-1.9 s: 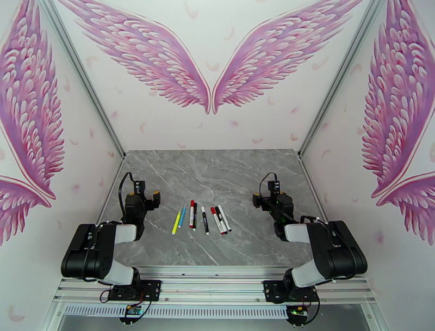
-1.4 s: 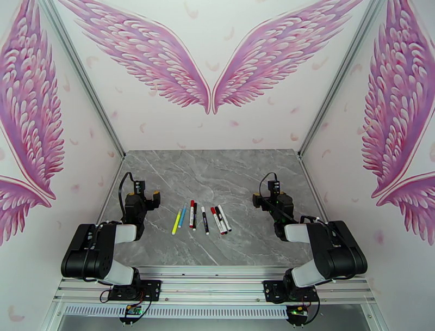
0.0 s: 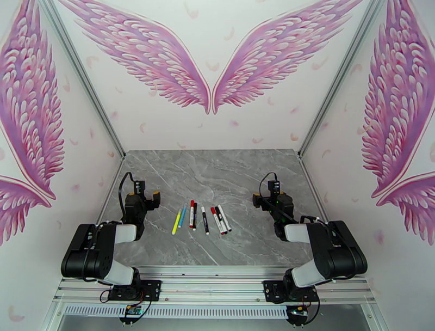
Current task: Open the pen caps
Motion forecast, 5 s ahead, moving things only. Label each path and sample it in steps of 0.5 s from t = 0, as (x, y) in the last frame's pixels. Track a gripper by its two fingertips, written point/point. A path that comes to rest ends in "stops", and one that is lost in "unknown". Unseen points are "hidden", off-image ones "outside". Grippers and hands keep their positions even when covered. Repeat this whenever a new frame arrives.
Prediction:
yellow highlighter: (177, 222) (177, 222) (177, 222) (177, 222) (177, 222) (177, 222) (177, 222) (177, 222) (176, 222) (174, 221) (182, 211)
clear highlighter cap: (180, 211) (180, 211) (180, 211) (180, 211) hidden hidden hidden hidden hidden hidden (187, 197)
left gripper: (131, 194)/(157, 191) (131, 194)/(157, 191) (128, 191)/(155, 187) (139, 187)/(166, 186) (151, 196)/(175, 196) (163, 207)/(183, 209) (170, 214)/(184, 215) (172, 216)/(182, 218) (172, 218)/(180, 219) (172, 218)/(178, 219) (180, 209)/(185, 209)
right gripper: (256, 193)/(282, 193) (257, 192)/(283, 191) (260, 189)/(288, 189) (262, 182)/(292, 185) (250, 194)/(274, 193) (235, 211)/(251, 205) (225, 219)/(237, 212) (222, 220)/(234, 214) (221, 221)/(233, 214) (220, 221)/(232, 214) (216, 211)/(226, 206)

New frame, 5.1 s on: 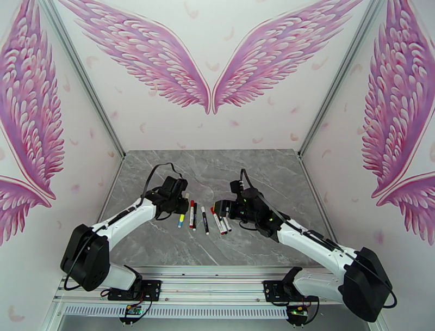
yellow highlighter: (184, 208) (202, 212) (205, 213) (207, 213) (208, 211) (209, 209) (209, 208) (214, 208) (219, 206) (220, 221) (205, 208)
clear highlighter cap: (187, 197) (207, 199) hidden hidden hidden hidden hidden hidden hidden hidden hidden
left gripper: (181, 206)/(187, 207) (200, 210)/(204, 212) (203, 211)/(207, 213) (205, 211)/(209, 213) (206, 211)/(210, 212) (207, 211)/(210, 212) (207, 211)/(211, 212) (212, 210)/(216, 212) (217, 209)/(221, 210) (218, 223)/(222, 224) (203, 210)/(207, 212)
right gripper: (215, 209)/(224, 204) (209, 200)/(217, 196) (209, 200)/(217, 197) (210, 199)/(215, 197) (211, 197)/(214, 196) (211, 195)/(214, 194) (212, 195)/(215, 194) (218, 194)/(221, 193) (224, 191)/(226, 191) (236, 180)/(239, 178) (243, 191)/(246, 191)

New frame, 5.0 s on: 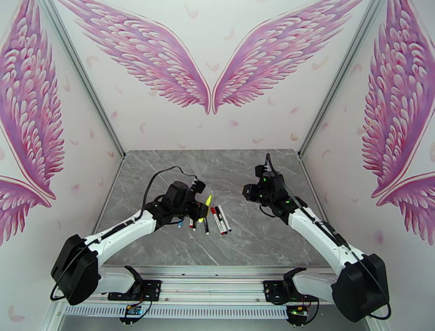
yellow highlighter: (205, 208) (192, 205) (179, 202) (176, 201) (176, 202) (175, 202) (174, 199) (168, 197) stops
left gripper: (203, 210)/(207, 212) (190, 207)/(194, 208) (177, 204)/(182, 204) (174, 203)/(179, 204) (174, 203)/(178, 204) (173, 204)/(178, 204) (172, 200)/(177, 201) (166, 198)/(171, 199) stops
right gripper: (243, 191)/(246, 191) (249, 197)/(252, 197) (254, 203)/(258, 202) (255, 204)/(259, 204) (255, 205)/(258, 205) (254, 205)/(259, 205) (252, 202)/(260, 201) (242, 203)/(251, 200) (236, 209)/(244, 206) (231, 215)/(240, 211) (231, 216)/(240, 212)

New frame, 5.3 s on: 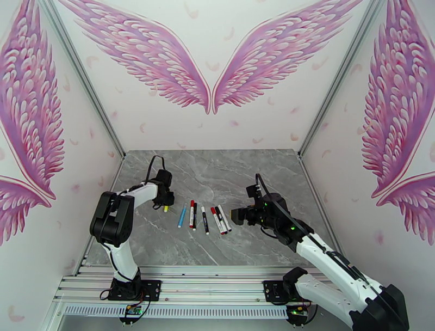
white marker with red tip: (192, 215) (192, 215) (192, 215) (192, 215) (191, 215) (190, 215) (189, 215) (192, 212) (196, 206) (207, 208) (215, 210)
red marker cap: (192, 203) (192, 203) (192, 203) hidden hidden hidden hidden hidden (199, 192) hidden hidden
left gripper: (165, 200)/(171, 201) (164, 200)/(172, 201) (168, 201)/(177, 203) (186, 209)/(195, 210) (187, 211)/(195, 212) (187, 211)/(194, 212) (187, 211)/(193, 212) (190, 207)/(195, 208) (194, 200)/(200, 202) (205, 204)/(210, 205) (213, 206)/(218, 208)
right gripper: (231, 217)/(240, 213) (232, 217)/(241, 213) (232, 217)/(241, 213) (232, 218)/(241, 214) (232, 218)/(241, 214) (232, 218)/(241, 214) (232, 218)/(241, 214) (230, 215)/(239, 212) (228, 211)/(237, 208) (220, 203)/(228, 200) (216, 197)/(223, 195)

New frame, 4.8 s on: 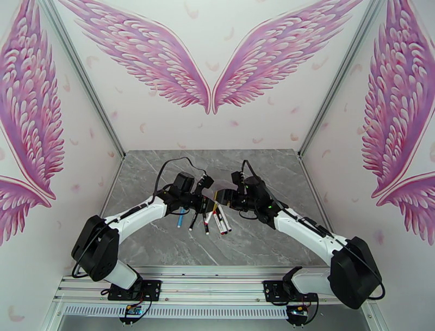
white marker with red tip: (213, 210) (216, 210) (216, 210) (216, 209) (218, 209) (220, 209) (223, 208) (221, 215) (211, 211) (199, 202) (191, 198)
red marker cap: hidden hidden hidden hidden (225, 198) (227, 197) (230, 196) (233, 186) hidden hidden hidden
left gripper: (212, 206)/(216, 207) (215, 206)/(219, 208) (215, 207)/(219, 209) (215, 209)/(219, 210) (217, 210)/(221, 211) (220, 210)/(225, 212) (222, 209)/(227, 211) (222, 216)/(227, 218) (212, 211)/(216, 213) (199, 203)/(204, 204) (191, 199)/(195, 199)
right gripper: (215, 198)/(222, 195) (217, 197)/(223, 195) (219, 196)/(222, 195) (219, 195)/(223, 194) (222, 196)/(225, 195) (225, 195)/(228, 194) (228, 194)/(231, 193) (231, 185)/(233, 184) (237, 189)/(240, 188) (245, 196)/(249, 195) (251, 199)/(254, 198)

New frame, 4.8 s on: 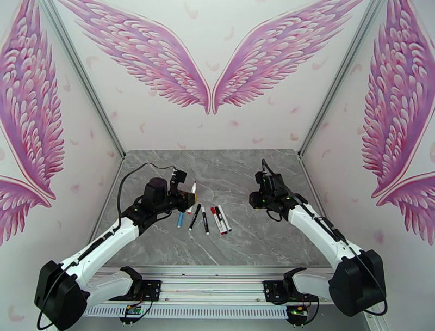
white marker with red tip: (192, 198) (189, 199) (187, 200) (187, 201) (186, 202) (186, 203) (186, 204) (184, 205) (181, 206) (178, 206) (175, 203)
left gripper: (192, 198)/(196, 199) (189, 200)/(194, 200) (187, 200)/(192, 201) (187, 201)/(191, 202) (186, 202)/(191, 203) (186, 203)/(191, 204) (186, 204)/(191, 204) (184, 204)/(189, 205) (180, 206)/(185, 206) (176, 205)/(181, 206) (174, 202)/(179, 203)
right gripper: (250, 200)/(254, 200) (251, 197)/(254, 196) (252, 198)/(256, 197) (254, 201)/(258, 201) (257, 204)/(261, 204) (258, 206)/(262, 206) (257, 207)/(262, 207) (254, 205)/(260, 205) (250, 202)/(257, 201) (245, 201)/(253, 199) (240, 204)/(248, 201)

